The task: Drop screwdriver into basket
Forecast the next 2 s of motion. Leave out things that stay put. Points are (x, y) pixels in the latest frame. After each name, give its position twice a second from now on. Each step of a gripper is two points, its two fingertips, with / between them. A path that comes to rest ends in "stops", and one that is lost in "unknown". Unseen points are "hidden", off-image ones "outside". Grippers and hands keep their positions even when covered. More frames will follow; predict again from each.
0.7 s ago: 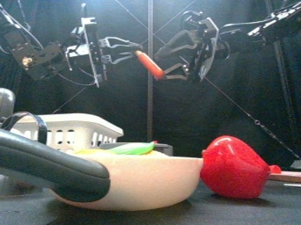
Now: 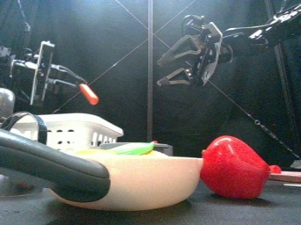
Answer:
orange-handled screwdriver: (88, 93) (76, 110) (73, 129) (71, 145) hidden
left gripper: (87, 83)/(80, 86) (78, 102)/(71, 105) (79, 99)/(73, 107) (80, 93)/(76, 105) (82, 79)/(79, 91)
right gripper: (158, 63)/(157, 83) (158, 67)/(157, 86) (157, 68)/(157, 87) (157, 70)/(157, 89) (157, 72)/(157, 91)

